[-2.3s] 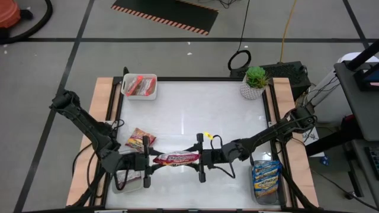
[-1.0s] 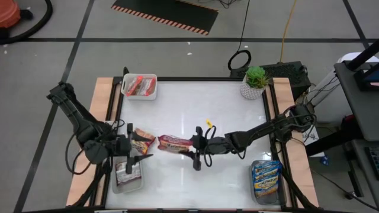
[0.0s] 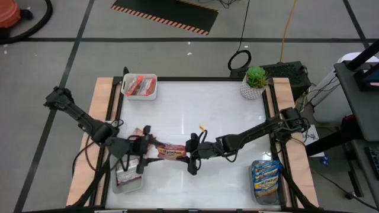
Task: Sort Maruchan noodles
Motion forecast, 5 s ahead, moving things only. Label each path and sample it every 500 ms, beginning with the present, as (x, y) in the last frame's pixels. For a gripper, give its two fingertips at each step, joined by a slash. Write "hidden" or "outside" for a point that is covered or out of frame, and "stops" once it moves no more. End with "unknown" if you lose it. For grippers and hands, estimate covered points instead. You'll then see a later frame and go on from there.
red Maruchan noodle packet: (172, 151) (172, 152) (172, 152) (172, 151) (168, 153) (154, 162) (143, 160) (131, 156) (124, 157) stops
robot's left gripper: (166, 146)/(164, 159) (171, 147)/(169, 159) (174, 146)/(172, 158) (173, 149)/(172, 156) (169, 150)/(168, 155) (156, 156)/(155, 162) (144, 159)/(144, 165) (133, 155)/(133, 160) (125, 151)/(125, 156) (123, 150)/(124, 155) (123, 147)/(125, 155)
robot's right gripper: (176, 158)/(177, 152) (177, 160)/(177, 153) (176, 157)/(177, 150) (174, 155)/(175, 148) (174, 153)/(176, 143) (180, 157)/(181, 144) (183, 154)/(184, 141) (183, 154)/(184, 141) (183, 155)/(184, 141) (184, 155)/(185, 142) (180, 155)/(181, 142)

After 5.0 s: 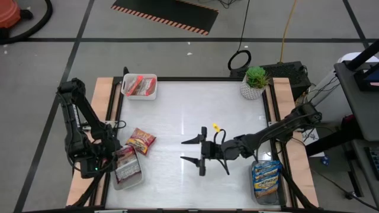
robot's right gripper: (180, 155)/(181, 142) (168, 148)/(171, 137) (151, 152)/(153, 140) (151, 144)/(154, 134) (154, 142)/(156, 132) (154, 139)/(156, 130) (154, 141)/(155, 132) (154, 144)/(154, 137) (154, 141)/(155, 135) (157, 141)/(159, 136) (160, 141)/(162, 136)

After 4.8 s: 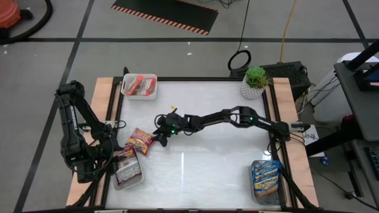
red Maruchan noodle packet: (140, 141) (140, 141) (141, 140) (145, 139) (149, 137) (153, 135) (156, 134) (161, 131) (164, 131) stops
robot's left gripper: (124, 149)/(127, 157) (124, 149)/(127, 157) (124, 149)/(127, 157) (124, 149)/(127, 157) (126, 148)/(128, 156) (133, 142)/(135, 151) (148, 151)/(149, 161) (154, 138)/(158, 153) (157, 131)/(166, 145) (162, 130)/(172, 143) (164, 130)/(170, 137)
robot's right gripper: (158, 142)/(160, 137) (161, 142)/(163, 136) (161, 141)/(163, 137) (158, 133)/(158, 133) (157, 129)/(157, 129) (159, 132)/(159, 132) (163, 125)/(163, 125) (164, 123)/(164, 123) (167, 120)/(167, 120) (166, 121)/(166, 121) (167, 127)/(167, 127)

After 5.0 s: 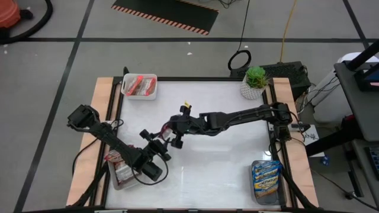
red Maruchan noodle packet: (165, 132) (167, 134) (167, 140) (167, 148) (166, 161) (167, 171) (169, 172) (170, 172) (171, 174) (171, 174) (174, 174)
robot's left gripper: (164, 130)/(170, 137) (165, 132)/(167, 135) (162, 135)/(163, 138) (159, 146)/(159, 148) (158, 156)/(157, 156) (159, 176)/(159, 175) (164, 171)/(164, 170) (164, 172)/(164, 171) (165, 173)/(164, 172) (166, 173)/(166, 172) (167, 172)/(167, 171)
robot's right gripper: (167, 127)/(167, 127) (170, 131)/(170, 131) (173, 143)/(174, 139) (176, 152)/(178, 144) (179, 159)/(181, 151) (186, 165)/(183, 152) (184, 167)/(181, 156) (184, 169)/(180, 158) (183, 173)/(178, 161) (182, 177)/(177, 165) (181, 177)/(177, 167)

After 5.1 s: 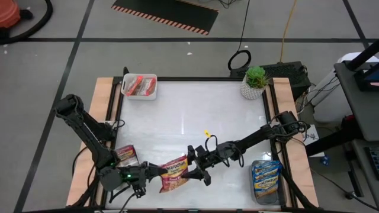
red Maruchan noodle packet: (174, 174) (174, 173) (175, 168) (176, 164) (177, 158) (179, 146) (182, 147) (182, 148) (182, 154) stops
robot's left gripper: (168, 171)/(168, 170) (168, 171)/(168, 170) (168, 168)/(168, 168) (164, 154)/(166, 160) (141, 138)/(149, 152) (135, 154)/(136, 173) (144, 156)/(142, 174) (152, 144)/(153, 160) (157, 148)/(156, 164) (166, 146)/(166, 161) (176, 147)/(176, 161)
robot's right gripper: (181, 176)/(177, 168) (180, 174)/(177, 167) (180, 173)/(177, 167) (180, 172)/(178, 166) (185, 162)/(184, 155) (185, 150)/(186, 143) (185, 149)/(186, 144) (185, 150)/(186, 145) (185, 155)/(186, 150) stops

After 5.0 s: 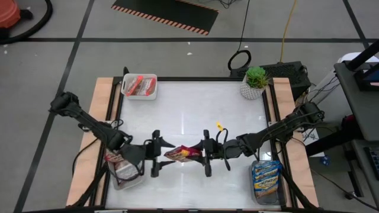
red Maruchan noodle packet: (182, 154) (182, 154) (182, 154) (182, 153) (174, 154) (156, 155) (140, 160) (128, 156) (124, 160) stops
robot's left gripper: (176, 147)/(176, 161) (178, 147)/(178, 157) (178, 152)/(178, 156) (178, 153)/(178, 157) (172, 152)/(172, 156) (152, 153)/(151, 157) (135, 159)/(135, 163) (124, 154)/(124, 157) (119, 158)/(119, 162) (114, 162)/(115, 165) (117, 157)/(118, 162)
robot's right gripper: (186, 156)/(186, 150) (186, 156)/(186, 150) (186, 155)/(186, 150) (185, 154)/(186, 148) (186, 156)/(187, 145) (186, 156)/(187, 144) (184, 151)/(186, 138) stops

